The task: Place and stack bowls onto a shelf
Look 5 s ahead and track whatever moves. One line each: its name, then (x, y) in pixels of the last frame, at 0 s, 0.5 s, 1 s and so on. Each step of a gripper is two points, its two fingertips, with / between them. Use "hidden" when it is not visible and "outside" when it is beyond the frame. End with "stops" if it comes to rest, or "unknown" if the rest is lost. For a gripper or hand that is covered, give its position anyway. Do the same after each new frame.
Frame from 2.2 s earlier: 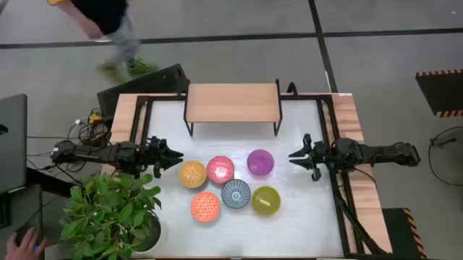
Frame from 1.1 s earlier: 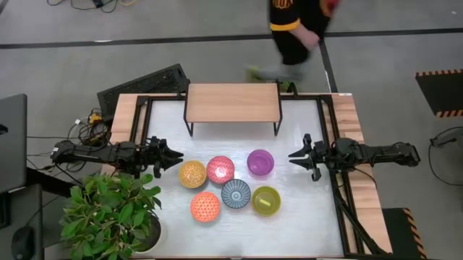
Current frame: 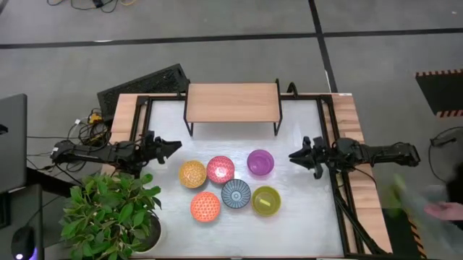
robot's left gripper: (181, 142)/(181, 144) (167, 129)/(163, 130) (168, 119)/(166, 121) (175, 128)/(174, 130) (177, 135)/(177, 137) stops
robot's right gripper: (290, 159)/(288, 156) (300, 139)/(298, 137) (271, 139)/(272, 135) (236, 164)/(241, 155) (224, 164)/(229, 155) (226, 161)/(230, 154) (226, 161)/(229, 155) (225, 161)/(228, 154) (227, 167)/(229, 160) (226, 160)/(227, 159) (226, 158)/(226, 157)

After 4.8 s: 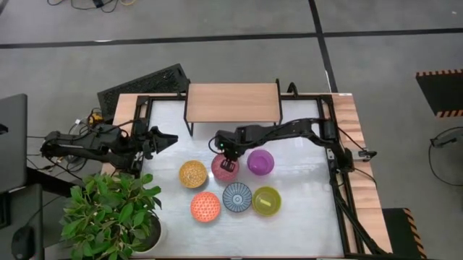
pink patterned bowl: (225, 168) (227, 160) (241, 137) (254, 114) (262, 99) stops
robot's right gripper: (227, 158)/(227, 157) (229, 150)/(229, 149) (254, 102)/(255, 101) (268, 91)/(269, 91) (267, 96)/(268, 96) (266, 94)/(268, 93) (263, 85)/(267, 83) (263, 83)/(268, 80) (268, 136)/(273, 131) (251, 178)/(253, 170) (240, 185)/(242, 178)

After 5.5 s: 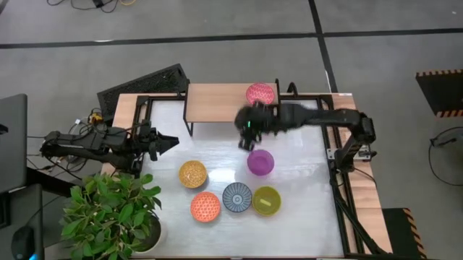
pink patterned bowl: (260, 96) hidden hidden hidden hidden (250, 90) (225, 77) (224, 89) (222, 98) stops
robot's right gripper: (241, 126)/(244, 119) (252, 106)/(254, 99) (252, 111)/(255, 101) (251, 108)/(254, 99) (252, 106)/(253, 102) (243, 104)/(243, 103) (219, 95)/(219, 94) (223, 107)/(223, 106) (220, 114)/(220, 113) (220, 114)/(220, 113) (220, 113)/(220, 108)

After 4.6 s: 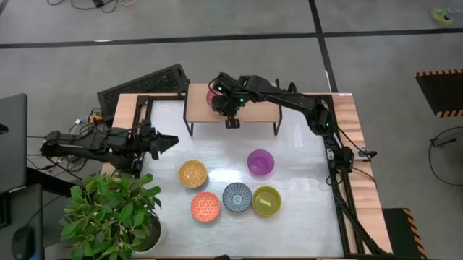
yellow patterned bowl: (192, 174) (192, 174) (192, 174) (192, 174) (193, 174) (194, 173) (195, 173) (200, 166) (207, 158) (212, 146) (215, 115)
robot's right gripper: (221, 113)/(221, 112) (219, 112)/(219, 107) (215, 110)/(215, 99) (196, 151)/(196, 140) (198, 170)/(199, 161) (198, 166)/(199, 156) (200, 167)/(200, 160) (202, 164)/(203, 163) (210, 151)/(210, 151) (217, 134)/(217, 134) (224, 96)/(225, 95)

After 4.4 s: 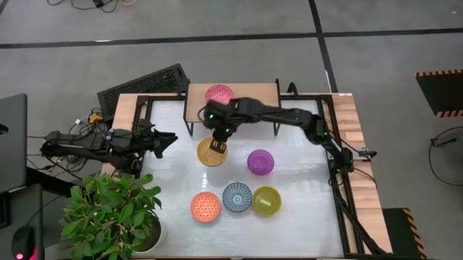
yellow patterned bowl: (212, 152) (215, 121) (217, 91) (222, 92) stops
robot's right gripper: (214, 139)/(215, 138) (224, 105)/(224, 105) (226, 80)/(227, 80) (227, 85)/(227, 85) (228, 85)/(229, 84) (225, 85)/(228, 83) (216, 80)/(218, 78) stops

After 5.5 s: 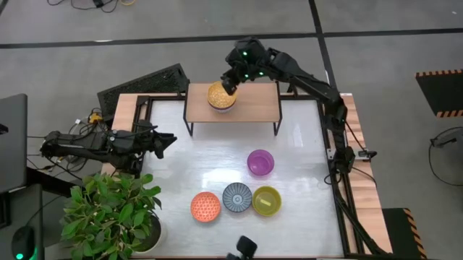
blue striped bowl: (237, 197) (237, 197) (237, 197) (237, 197) (236, 196) (235, 194) (235, 194) (237, 189) (246, 178) (237, 121) (231, 87)
purple bowl: (260, 162) (260, 162) (260, 162) (260, 162) (260, 162) (260, 162) (260, 162) (260, 162) (264, 157) (267, 150) (269, 146)
robot's left gripper: (174, 135)/(177, 138) (175, 136)/(178, 139) (177, 138)/(179, 143) (177, 143)/(179, 149) (177, 145)/(179, 151) (177, 145)/(179, 151) (176, 145)/(178, 151) (175, 142)/(178, 148) (173, 137)/(177, 141) (169, 133)/(174, 135) (170, 133)/(174, 135)
robot's right gripper: (222, 79)/(224, 76) (241, 111)/(242, 107) (252, 154)/(253, 150) (241, 181)/(243, 170) (235, 198)/(236, 188) (233, 189)/(234, 178) (231, 185)/(231, 175) (240, 184)/(240, 179) (243, 167)/(242, 166) (239, 119)/(239, 118) (232, 73)/(233, 73)

